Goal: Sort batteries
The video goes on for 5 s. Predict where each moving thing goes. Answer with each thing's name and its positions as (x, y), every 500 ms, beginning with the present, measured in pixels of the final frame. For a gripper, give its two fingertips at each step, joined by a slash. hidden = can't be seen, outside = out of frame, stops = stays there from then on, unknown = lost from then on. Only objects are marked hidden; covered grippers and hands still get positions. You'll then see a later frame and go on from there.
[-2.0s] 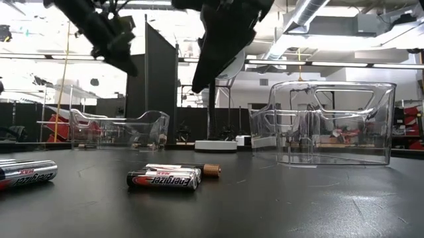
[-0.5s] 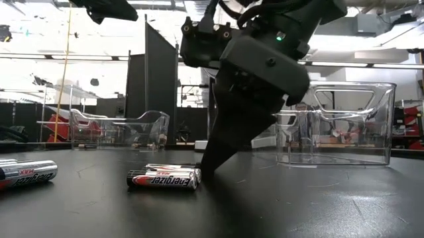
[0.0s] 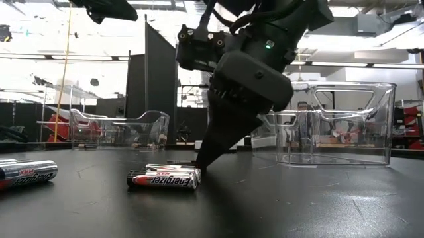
black and copper Duracell battery: (186, 165) (178, 163) (177, 163) (177, 163) (176, 163) (175, 163) (174, 162) (170, 160) (167, 159) (165, 157) (165, 154)
left gripper: (135, 20)/(138, 17) (131, 40)/(134, 37) (142, 83)/(146, 80) (147, 105)/(152, 101) (146, 116)/(152, 111) (156, 148)/(165, 144) (158, 166)/(167, 161) (154, 166)/(162, 161) (155, 166)/(163, 161) (154, 165)/(162, 160) (153, 162)/(159, 157)
right gripper: (201, 173)/(197, 166) (194, 161)/(189, 157) (198, 168)/(194, 164) (199, 170)/(195, 165) (198, 169)/(194, 164) (197, 169)/(193, 164) (197, 168)/(192, 163) (191, 165)/(187, 161) (189, 163)/(184, 159) (187, 159)/(182, 155) (186, 152)/(183, 148)

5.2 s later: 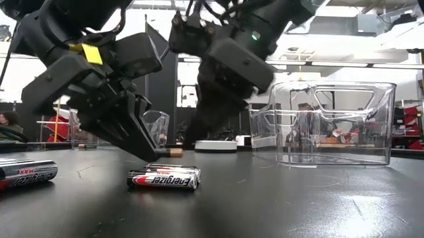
black and copper Duracell battery: (164, 153) (147, 105) (127, 61) (101, 86) (89, 108) (87, 116) (88, 140) (87, 146) stops
left gripper: (152, 161)/(158, 156) (139, 111)/(144, 107) (123, 66)/(128, 63) (99, 89)/(103, 87) (87, 110)/(91, 109) (85, 117)/(89, 116) (84, 115)/(90, 114) (110, 82)/(113, 80) (122, 51)/(126, 48) (121, 24)/(125, 20) (110, 7)/(114, 3)
right gripper: (186, 149)/(183, 145) (183, 109)/(179, 106) (188, 97)/(184, 93) (183, 92)/(178, 88) (184, 91)/(179, 87) (184, 91)/(179, 87) (184, 91)/(179, 87) (183, 89)/(178, 85) (181, 89)/(176, 84) (183, 120)/(177, 115) (187, 171)/(180, 165)

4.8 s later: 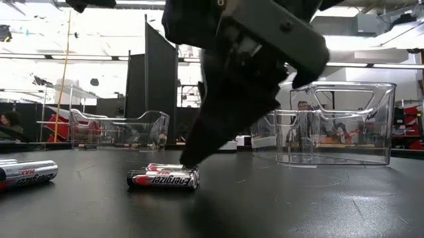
silver Energizer battery: (173, 169) (176, 169) (176, 167) (170, 167) (165, 167) (164, 168) (164, 168) (163, 168) (163, 168) (157, 167) (155, 151)
right gripper: (187, 168)/(181, 162) (185, 176)/(180, 169) (188, 173)/(182, 167) (182, 171)/(176, 165) (177, 155)/(171, 150) (178, 149)/(172, 144) (178, 151)/(171, 145) (179, 160)/(172, 154) (180, 169)/(174, 163) (175, 174)/(168, 166) (171, 159)/(165, 153)

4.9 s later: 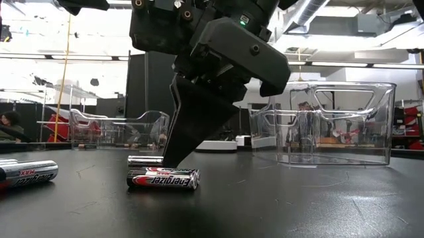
silver Energizer battery: (154, 161) (162, 108) (212, 86) (262, 63) (280, 103) (278, 140) (273, 151) stops
right gripper: (170, 170)/(164, 163) (176, 117)/(171, 111) (220, 91)/(216, 87) (265, 65)/(262, 62) (281, 105)/(278, 103) (282, 142)/(279, 140) (273, 118)/(269, 115) (249, 110)/(245, 106) (217, 123)/(212, 118) (185, 136)/(179, 130) (187, 166)/(176, 157)

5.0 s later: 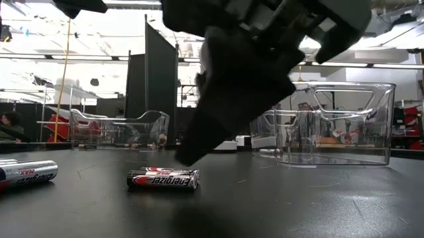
silver Energizer battery: (170, 175) (159, 174) (158, 174) (160, 173) (161, 172) (162, 171) (151, 171) (139, 171) (130, 171) stops
silver Energizer battery: (162, 180) (176, 177) (177, 175) (179, 175) (182, 174) (184, 173) (183, 174) (183, 175) (182, 175) (183, 173) (184, 172)
right gripper: (187, 166)/(176, 157) (182, 188)/(174, 178) (181, 183)/(174, 176) (183, 180)/(176, 173) (185, 177)/(177, 169) (187, 173)/(178, 166) (180, 163)/(172, 156) (173, 152)/(165, 147) (168, 147)/(161, 141) (175, 161)/(168, 154) (182, 174)/(175, 167)

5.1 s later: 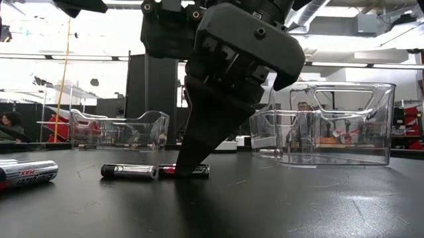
silver Energizer battery: (184, 171) (186, 170) (203, 163) (223, 102) (264, 62) (266, 94) (269, 127) (271, 153) stops
left gripper: (105, 13)/(108, 9) (105, 13)/(108, 9) (105, 13)/(108, 9) (105, 13)/(108, 9) (105, 13)/(108, 9) (106, 19)/(109, 15) (107, 25)/(110, 21) (108, 30)/(111, 26) (110, 30)/(114, 26) stops
right gripper: (183, 177)/(177, 170) (185, 176)/(179, 169) (203, 169)/(197, 162) (223, 105)/(217, 102) (264, 63)/(261, 60) (264, 87)/(260, 84) (264, 111)/(260, 108) (256, 126)/(251, 123) (217, 106)/(212, 98) (178, 87)/(172, 72) (152, 152)/(141, 141)

